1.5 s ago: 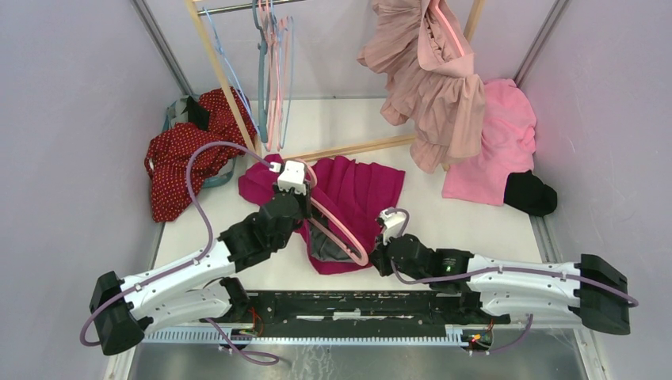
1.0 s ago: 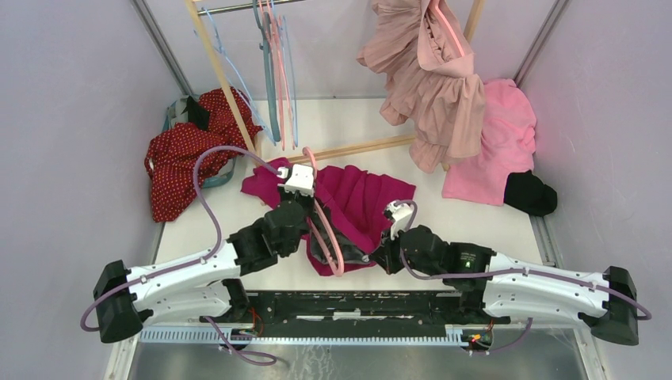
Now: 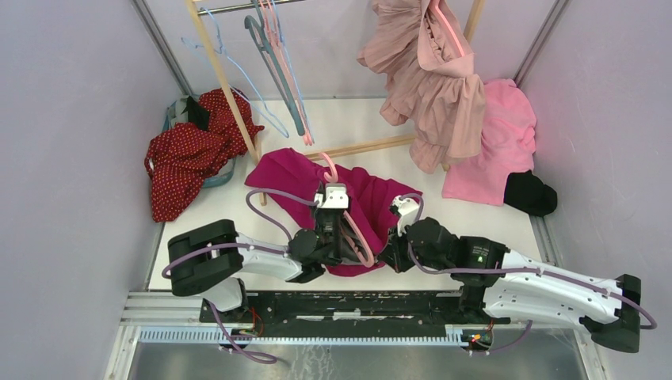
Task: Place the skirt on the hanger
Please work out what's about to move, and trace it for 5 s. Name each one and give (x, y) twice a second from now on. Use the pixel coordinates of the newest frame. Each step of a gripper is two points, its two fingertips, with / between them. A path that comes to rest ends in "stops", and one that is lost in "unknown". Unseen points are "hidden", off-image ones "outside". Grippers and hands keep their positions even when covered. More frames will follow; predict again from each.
magenta pleated skirt: (334, 206) (335, 206) (337, 206) (338, 207) (340, 207) (341, 208) (343, 208) (344, 208) stops
robot's left gripper: (325, 178)/(329, 178) (331, 173)/(335, 174) (333, 170)/(337, 170) (333, 169)/(337, 170) (327, 184)/(331, 184) (330, 190)/(333, 190) (340, 178)/(342, 177) (333, 177)/(335, 176) (327, 186)/(329, 185) (331, 191)/(333, 190) (322, 205)/(324, 204)
robot's right gripper: (379, 256)/(379, 256) (376, 253)/(376, 253) (367, 230)/(367, 230) (353, 215)/(353, 215) (352, 221)/(352, 221) (368, 223)/(368, 223) (393, 224)/(393, 224) (390, 214)/(390, 214) (356, 231)/(356, 231) (356, 231)/(356, 231) (368, 243)/(368, 243)

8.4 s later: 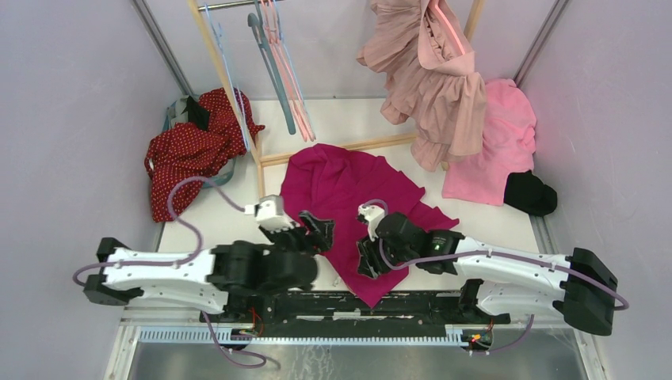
robot's left gripper: (306, 227)/(331, 220) (251, 223)/(272, 214) (280, 216)/(298, 206) (278, 203)/(294, 194) (268, 204)/(288, 197) (270, 218)/(291, 218) (276, 228)/(295, 226) (275, 228)/(293, 226) (282, 234)/(295, 233) (287, 237)/(291, 236) (296, 235)/(300, 234)
robot's right gripper: (358, 271)/(367, 263) (350, 273)/(359, 263) (353, 273)/(362, 264) (354, 273)/(364, 263) (357, 274)/(365, 264) (355, 275)/(364, 265) (354, 277)/(362, 267) (354, 278)/(362, 268) (357, 278)/(365, 268) (367, 277)/(376, 267) (379, 284)/(389, 272)

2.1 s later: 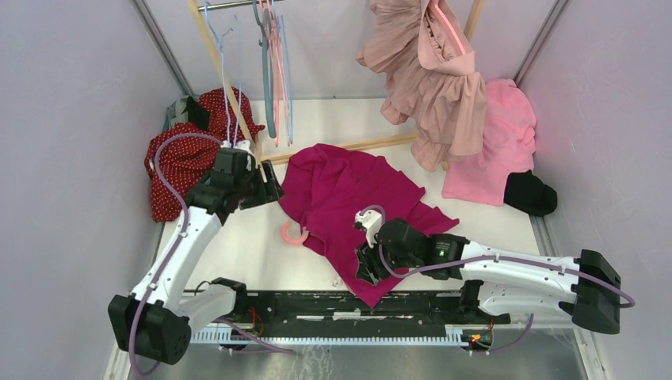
magenta pleated skirt: (358, 212) (358, 212) (358, 212) (358, 212) (359, 212) (363, 211) (368, 211) (369, 209) (370, 208) (374, 211) (378, 213)
pink plastic hanger: (319, 224) (319, 224) (319, 224) (319, 224) (320, 224) (326, 224) (332, 225) (333, 224) (334, 224) (338, 224) (342, 225)
robot's left gripper: (264, 199)/(284, 194) (271, 219)/(293, 219) (276, 227)/(295, 225) (277, 229)/(293, 227) (283, 235)/(293, 234) (289, 237)/(293, 236) (297, 236)/(301, 234) (297, 234)/(301, 233) (298, 233)/(302, 232) (302, 233)/(306, 232) (308, 233)/(312, 232)
robot's right gripper: (357, 275)/(366, 265) (354, 276)/(363, 265) (353, 277)/(362, 267) (355, 279)/(363, 268) (357, 278)/(366, 267) (373, 276)/(382, 266) (378, 287)/(390, 274) (377, 295)/(393, 277) (383, 286)/(383, 286) (359, 291)/(359, 291) (356, 263)/(356, 263)

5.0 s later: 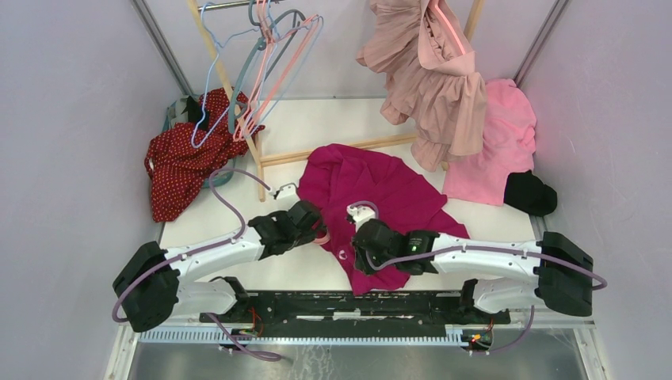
magenta pleated skirt: (378, 213) (381, 213) (384, 213) (385, 215) (386, 217) (389, 217) (392, 217) (392, 218) (392, 218) (389, 218) (385, 217)
pink plastic hanger: (341, 225) (347, 224) (353, 223) (356, 224) (360, 225) (362, 224) (363, 220) (363, 219) stops
robot's left gripper: (308, 233)/(311, 232) (315, 236)/(319, 234) (323, 230)/(326, 229) (330, 233)/(334, 232) (337, 231)/(339, 230) (342, 227)/(344, 227) (348, 225)/(349, 224) (351, 224)/(351, 224) (349, 219)/(350, 219) (356, 211)/(356, 211) (357, 210)/(358, 210)
robot's right gripper: (357, 264)/(357, 264) (356, 248)/(356, 248) (345, 220)/(345, 220) (351, 200)/(351, 200) (359, 232)/(359, 232) (362, 247)/(372, 239) (363, 245)/(381, 233) (375, 235)/(375, 235) (367, 236)/(376, 230) (366, 232)/(379, 224) (369, 227)/(375, 223)

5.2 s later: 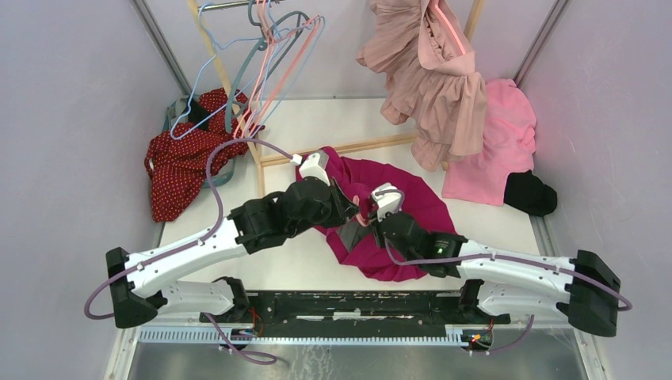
magenta pleated skirt: (383, 216) (379, 224) (380, 237) (377, 237) (373, 227) stops
pink plastic hanger: (363, 213) (367, 213) (371, 215) (371, 224) (367, 238) (366, 245) (365, 248) hidden hidden hidden hidden
robot's left gripper: (358, 210)/(359, 210) (348, 185)/(360, 183) (315, 197)/(328, 196) (305, 213)/(318, 212) (313, 228)/(325, 228) (332, 233)/(343, 233) (338, 239)/(349, 238) (333, 232)/(343, 231) (328, 231)/(337, 229) stops
robot's right gripper: (371, 223)/(377, 220) (373, 231)/(378, 227) (378, 230)/(384, 226) (382, 185)/(387, 182) (384, 211)/(388, 209) (378, 232)/(393, 224) (376, 249)/(385, 236) (356, 293)/(362, 279) (347, 290)/(357, 274) (354, 272)/(366, 258) (355, 279)/(362, 268)

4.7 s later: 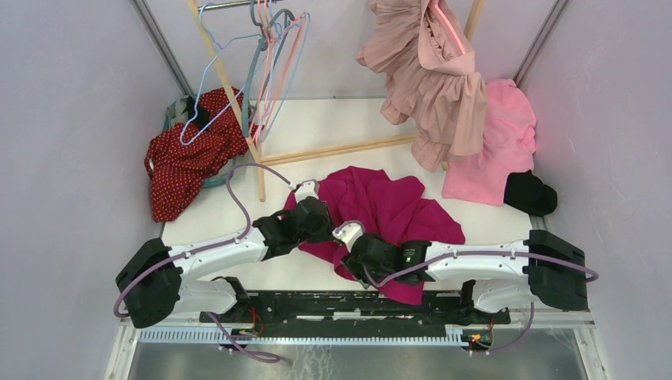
robot's left gripper: (327, 231)/(336, 229) (327, 231)/(336, 229) (323, 233)/(332, 231) (320, 234)/(329, 232) (322, 231)/(330, 230) (321, 218)/(330, 216) (317, 218)/(326, 217) (326, 254)/(340, 257) (321, 267)/(337, 273) (333, 270)/(333, 270) (351, 255)/(351, 255)
robot's right gripper: (355, 275)/(365, 263) (356, 280)/(363, 270) (352, 279)/(358, 270) (355, 276)/(357, 274) (352, 266)/(354, 263) (358, 249)/(358, 249) (364, 282)/(365, 279) (373, 276)/(382, 265) (373, 271)/(383, 261) (378, 271)/(388, 261) (381, 278)/(390, 267)

